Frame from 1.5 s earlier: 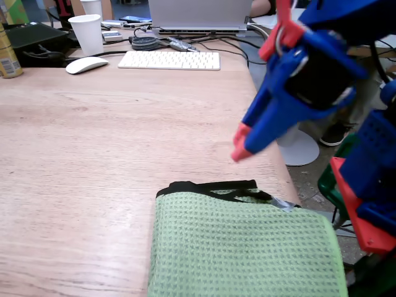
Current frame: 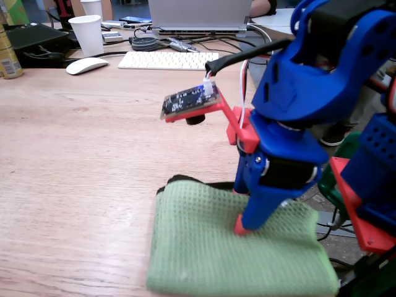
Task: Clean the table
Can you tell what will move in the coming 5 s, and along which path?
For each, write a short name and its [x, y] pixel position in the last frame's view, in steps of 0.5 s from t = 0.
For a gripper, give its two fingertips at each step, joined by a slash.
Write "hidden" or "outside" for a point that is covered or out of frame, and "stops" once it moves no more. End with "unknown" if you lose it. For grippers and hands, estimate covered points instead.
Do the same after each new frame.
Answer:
folded green cloth: [239, 241] [239, 191] [240, 140] [240, 89] [202, 122] [164, 154] [161, 149] [168, 133] [144, 111] [113, 86] [89, 102]
blue gripper with red tips: [238, 232]/[236, 199] [240, 185]/[239, 161] [243, 137]/[243, 122] [245, 90]/[247, 84] [208, 114]/[209, 102] [171, 139]/[170, 120] [170, 138]/[170, 122] [177, 131]/[179, 120] [154, 105]/[159, 95] [124, 74]/[131, 65] [100, 88]/[110, 77]

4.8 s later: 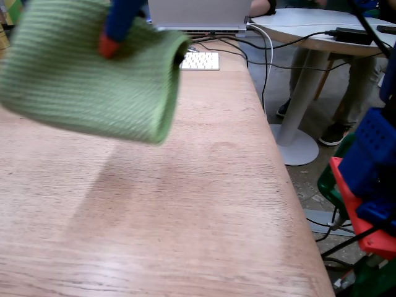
folded green cloth: [94, 72] [81, 147] [68, 223] [113, 160] [157, 98] [202, 36] [215, 102] [226, 155] [234, 189] [240, 217] [240, 217]
blue gripper with red tips: [105, 55]/[115, 47] [93, 136]/[103, 123] [82, 218]/[90, 199] [123, 153]/[130, 139] [165, 88]/[169, 79] [206, 23]/[209, 19] [221, 89]/[222, 78] [234, 129]/[231, 110] [243, 131]/[233, 102] [247, 136]/[234, 103] [229, 153]/[230, 146]

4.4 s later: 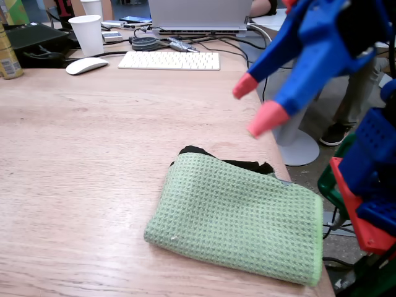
blue gripper with red tips: [251, 132]/[235, 95] [233, 149]/[231, 137] [229, 154]/[231, 147] stops

